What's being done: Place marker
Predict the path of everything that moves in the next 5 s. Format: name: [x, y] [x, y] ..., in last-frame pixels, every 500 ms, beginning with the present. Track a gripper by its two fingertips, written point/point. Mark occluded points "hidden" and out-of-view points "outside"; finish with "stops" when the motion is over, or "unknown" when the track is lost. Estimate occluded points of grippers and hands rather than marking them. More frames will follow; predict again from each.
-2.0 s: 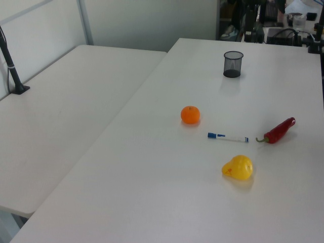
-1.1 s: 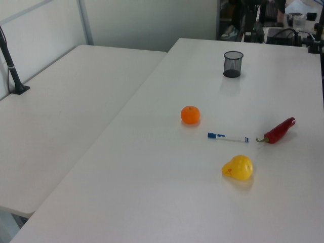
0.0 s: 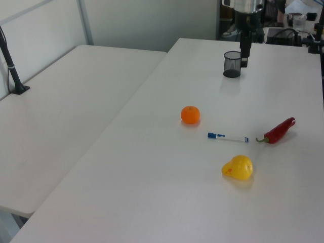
white marker with blue cap: [228, 137] [228, 137] [228, 137] [228, 137] [228, 137] [228, 137] [228, 137] [228, 136] [228, 129] [228, 106] [234, 80]
black robot gripper: [244, 66]/[243, 62] [230, 91]/[229, 84] [225, 116]/[224, 108] [223, 132]/[221, 125] [223, 138]/[221, 132] [224, 138]/[221, 133] [224, 139]/[222, 134] [224, 138]/[223, 134] [224, 131]/[223, 127] [225, 107]/[224, 104] [230, 81]/[229, 78]

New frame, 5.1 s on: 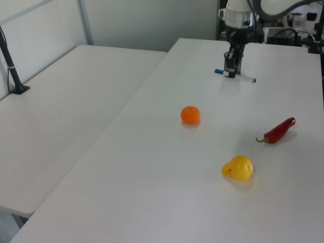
white marker with blue cap: [235, 75] [242, 52] [246, 35] [242, 24] [238, 23] [236, 27] [236, 34] [233, 41] [232, 48] [233, 53] [233, 61]
black robot gripper: [231, 76]/[230, 73] [239, 52]/[238, 49] [242, 35]/[242, 32] [237, 22]/[238, 19] [234, 21]/[235, 19] [233, 26]/[234, 23] [232, 33]/[234, 30] [230, 40]/[231, 37] [229, 47]/[231, 44] [230, 51]/[232, 48] [227, 52]/[232, 47]

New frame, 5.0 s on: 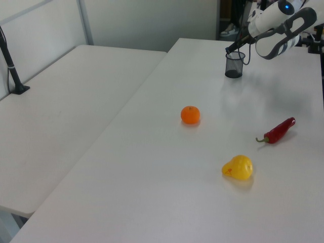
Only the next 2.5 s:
black robot gripper: [227, 52]/[232, 47] outside outside outside [249, 20]/[251, 17] [248, 30]/[248, 27]

